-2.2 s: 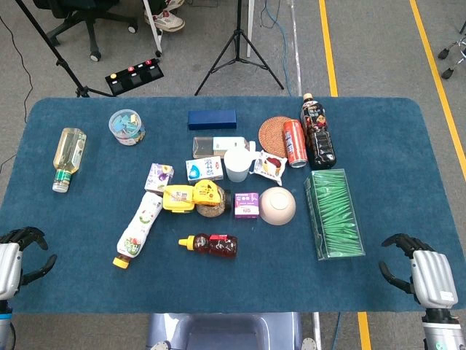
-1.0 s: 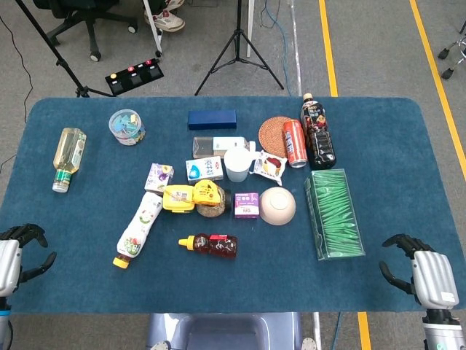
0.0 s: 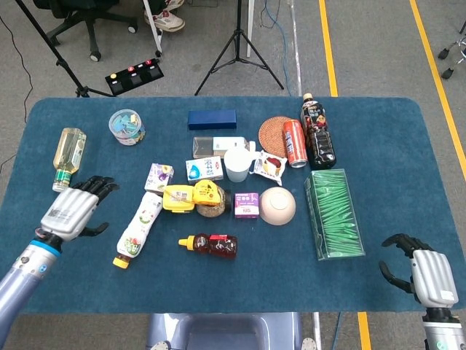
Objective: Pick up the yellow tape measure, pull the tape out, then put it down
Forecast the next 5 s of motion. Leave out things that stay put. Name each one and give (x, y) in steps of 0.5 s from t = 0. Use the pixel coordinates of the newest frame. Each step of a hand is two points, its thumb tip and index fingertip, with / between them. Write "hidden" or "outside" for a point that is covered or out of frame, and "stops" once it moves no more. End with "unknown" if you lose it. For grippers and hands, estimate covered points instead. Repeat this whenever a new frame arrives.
left robot hand: (108, 224)/(119, 187) (136, 214)/(156, 173) (158, 211)/(179, 174) (177, 210)/(198, 174) (192, 208)/(212, 174) (200, 207)/(219, 175) (202, 207)/(219, 179) (202, 206)/(217, 180) (202, 203)/(217, 176) (199, 203)/(215, 178) (198, 202)/(214, 178)
right robot hand: (381, 262)/(382, 245) (382, 263)/(384, 246) (383, 262)/(385, 245) (385, 261)/(387, 244) (388, 260)/(390, 244) (391, 260)/(393, 244) (393, 261)/(394, 244) (393, 260)/(395, 244) (391, 258)/(392, 241) (367, 251)/(369, 230) (332, 245)/(331, 218)

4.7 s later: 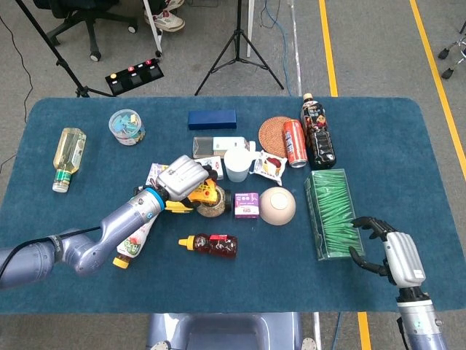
yellow tape measure: (203, 190) (202, 187) (199, 180) (208, 178) (221, 189) (231, 195) (235, 192) (237, 191) (238, 192) (235, 193) (232, 194)
left robot hand: (198, 204)/(215, 180) (197, 201)/(214, 176) (196, 195)/(211, 169) (205, 192)/(218, 167) (216, 203)/(233, 179) (225, 208)/(242, 184) (228, 207)/(246, 182) (230, 206)/(248, 181) (232, 206)/(249, 182) (229, 208)/(245, 183) (225, 208)/(241, 184)
right robot hand: (351, 248)/(352, 225) (315, 242)/(313, 213) (285, 230)/(283, 193) (260, 224)/(267, 174) (255, 218)/(263, 171) (253, 217)/(265, 171) (250, 213)/(262, 168) (247, 210)/(260, 167) (246, 209)/(259, 166) stops

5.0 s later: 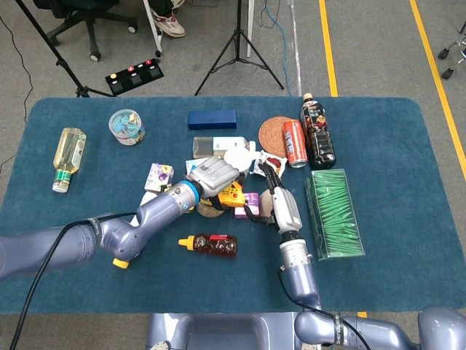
yellow tape measure: (232, 194) (227, 194) (226, 194) (226, 193) (226, 191) (224, 190) (219, 188) (207, 186) (191, 183) (175, 181) (158, 179)
left robot hand: (225, 208)/(241, 184) (221, 208)/(237, 184) (219, 208)/(236, 184) (220, 207)/(236, 183) (219, 205)/(236, 181) (218, 203)/(234, 179) (214, 203)/(229, 178) (203, 200)/(216, 175) (188, 196)/(201, 172) (172, 195)/(184, 171) (156, 195)/(167, 168)
right robot hand: (246, 206)/(259, 165) (248, 204)/(259, 167) (249, 201)/(255, 183) (250, 199)/(251, 193) (255, 197)/(256, 192) (256, 196)/(257, 192) (263, 194)/(265, 190) (272, 192)/(274, 188) (278, 191)/(280, 187) (288, 190)/(291, 185) (298, 187)/(299, 182)

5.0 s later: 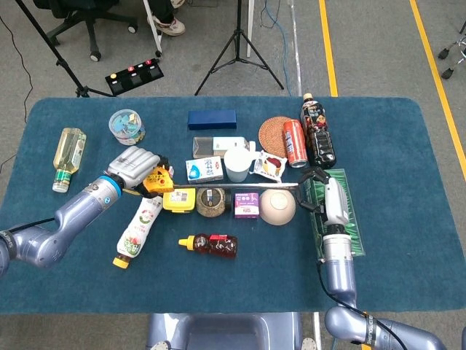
yellow tape measure: (158, 179) (157, 179) (164, 179) (184, 180) (187, 183) (175, 188) (168, 192) stops
left robot hand: (156, 195)/(167, 168) (154, 195)/(166, 168) (162, 194)/(173, 169) (182, 194)/(193, 169) (185, 197)/(196, 172) (172, 202)/(183, 177) (166, 206)/(177, 180) (167, 206)/(179, 181) (167, 206)/(180, 177) (163, 203)/(179, 166) (141, 194)/(151, 157)
right robot hand: (298, 187)/(299, 182) (298, 187)/(300, 182) (290, 188)/(291, 183) (270, 192)/(270, 187) (272, 188)/(268, 185) (285, 184)/(277, 179) (292, 184)/(285, 177) (297, 183)/(289, 176) (299, 183)/(291, 176) (301, 182)/(294, 175) (315, 180)/(308, 171)

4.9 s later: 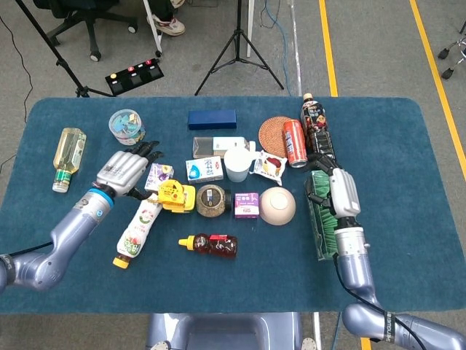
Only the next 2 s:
left robot hand: (151, 193)/(162, 155) (104, 197)/(105, 167) (63, 205)/(56, 183) (54, 230)/(47, 211) (55, 247)/(49, 228)
right robot hand: (309, 179)/(302, 170) (339, 184)/(333, 177) (369, 191)/(364, 187) (394, 215)/(388, 213) (405, 232)/(399, 230)

